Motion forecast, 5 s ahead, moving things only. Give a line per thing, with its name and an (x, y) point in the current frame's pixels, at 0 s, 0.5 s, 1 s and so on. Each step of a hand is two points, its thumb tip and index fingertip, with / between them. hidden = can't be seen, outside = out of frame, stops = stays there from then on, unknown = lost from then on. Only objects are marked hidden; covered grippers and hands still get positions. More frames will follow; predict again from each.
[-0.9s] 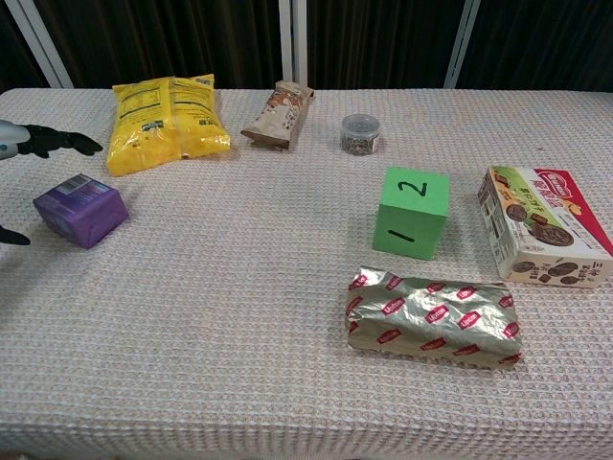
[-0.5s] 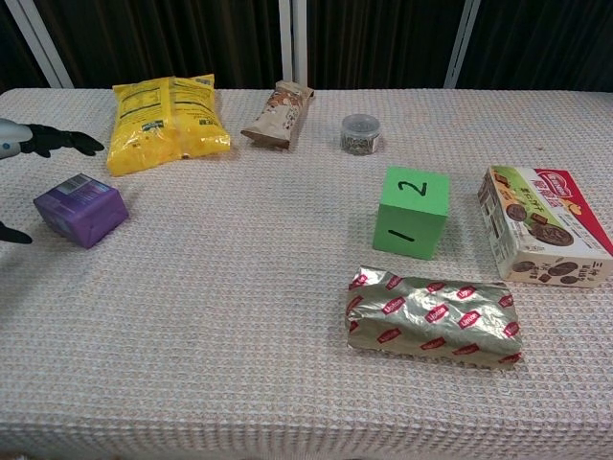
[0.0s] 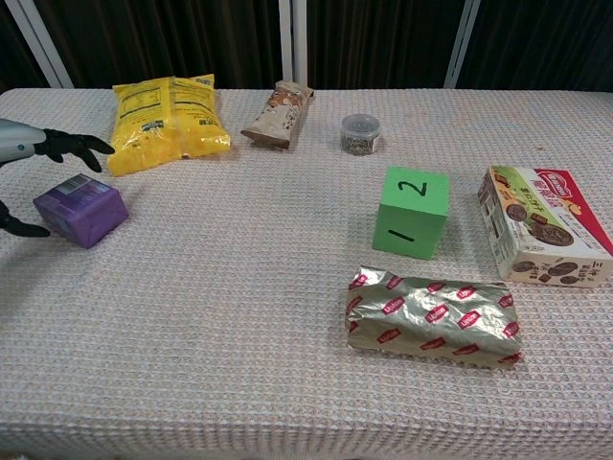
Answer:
small purple carton: (81, 211) (81, 211) (79, 204) (31, 140) (29, 176) (35, 195) (40, 198) stops
five-fingered robot hand: (49, 233)/(100, 171) (60, 228)/(97, 181) (61, 218)/(87, 172) (1, 159)/(35, 105) (2, 195)/(40, 149) (9, 217)/(50, 172) (19, 228)/(65, 176) (2, 211)/(56, 139) (13, 219)/(23, 133) (3, 213)/(14, 123) (4, 216)/(48, 146)

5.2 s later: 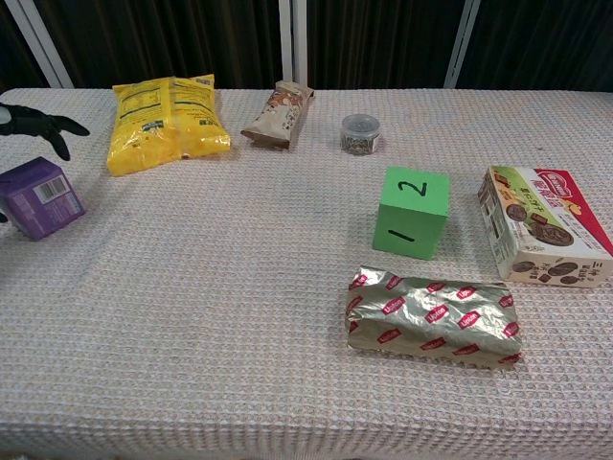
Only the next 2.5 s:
small purple carton: (40, 198) (40, 198) (36, 201) (21, 176) (13, 201) (26, 221)
five-fingered robot hand: (6, 219)/(68, 159) (2, 217)/(51, 164) (18, 212)/(46, 167) (2, 194)/(29, 145) (3, 227)/(28, 171) (11, 246)/(61, 168)

